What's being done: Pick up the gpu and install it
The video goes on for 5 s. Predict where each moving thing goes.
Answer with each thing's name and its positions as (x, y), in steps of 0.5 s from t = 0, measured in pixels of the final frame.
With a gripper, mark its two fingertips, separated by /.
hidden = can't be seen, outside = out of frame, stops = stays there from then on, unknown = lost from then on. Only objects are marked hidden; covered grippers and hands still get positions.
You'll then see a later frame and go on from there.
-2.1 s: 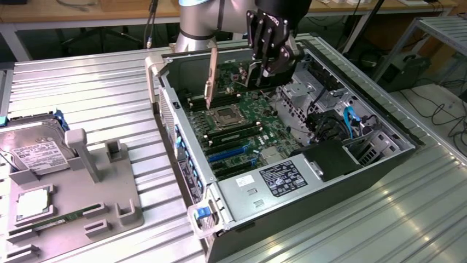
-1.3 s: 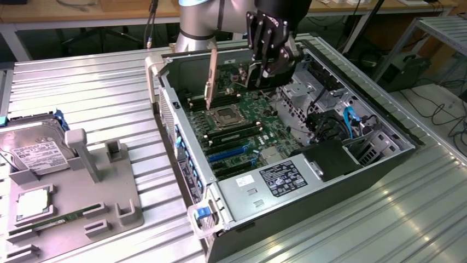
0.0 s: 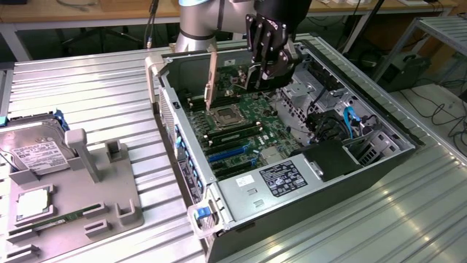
graphics card with metal bracket: (248, 75) (248, 76) (248, 77) (247, 78) (247, 80) (247, 81) (246, 82) (246, 83) stops
gripper: (256, 80)/(261, 87) (256, 81)/(261, 88) (256, 82)/(260, 89) (256, 83)/(260, 90) (255, 84)/(260, 91) (255, 85)/(259, 92) (255, 86)/(259, 92) (254, 87)/(259, 93) stops

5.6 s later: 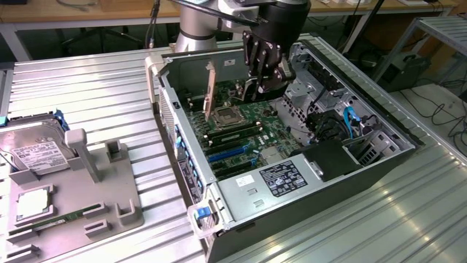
graphics card with metal bracket: (245, 88) (245, 89) (245, 90) (245, 91) (245, 92) (245, 93) (245, 95) stops
gripper: (253, 92)/(257, 98) (253, 93)/(257, 99) (253, 94)/(257, 100) (253, 95)/(257, 102) (253, 97)/(257, 103) (252, 97)/(257, 104) stops

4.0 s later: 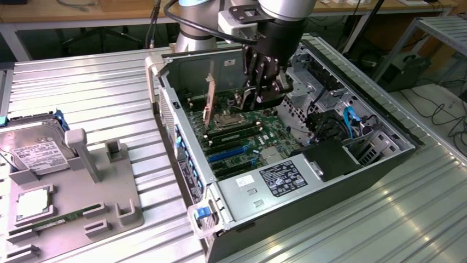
graphics card with metal bracket: (244, 97) (244, 97) (244, 97) (244, 97) (244, 97) (243, 98) (243, 100) (241, 103) (240, 106) (239, 109) (238, 112)
gripper: (251, 101)/(256, 107) (252, 101)/(256, 107) (251, 101)/(256, 107) (251, 101)/(256, 107) (251, 101)/(256, 107) (251, 101)/(256, 107) (251, 103)/(255, 110) (249, 107)/(253, 113) (248, 110)/(252, 116) (247, 112)/(250, 119) (245, 115)/(249, 121)

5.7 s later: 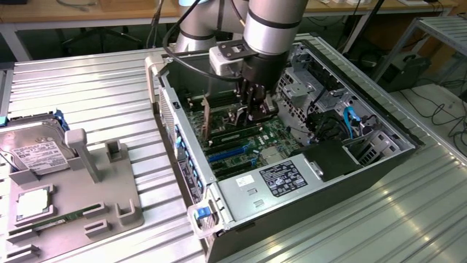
graphics card with metal bracket: (236, 115) (235, 118) (234, 121) (232, 123) (231, 126) (230, 130) (229, 134) (230, 136) stops
gripper: (245, 117)/(249, 123) (244, 119)/(247, 126) (241, 122)/(245, 129) (241, 125)/(244, 131) (240, 126)/(243, 133) (238, 130)/(241, 136) (237, 134)/(240, 140) (237, 136)/(240, 143) (237, 138)/(240, 144) stops

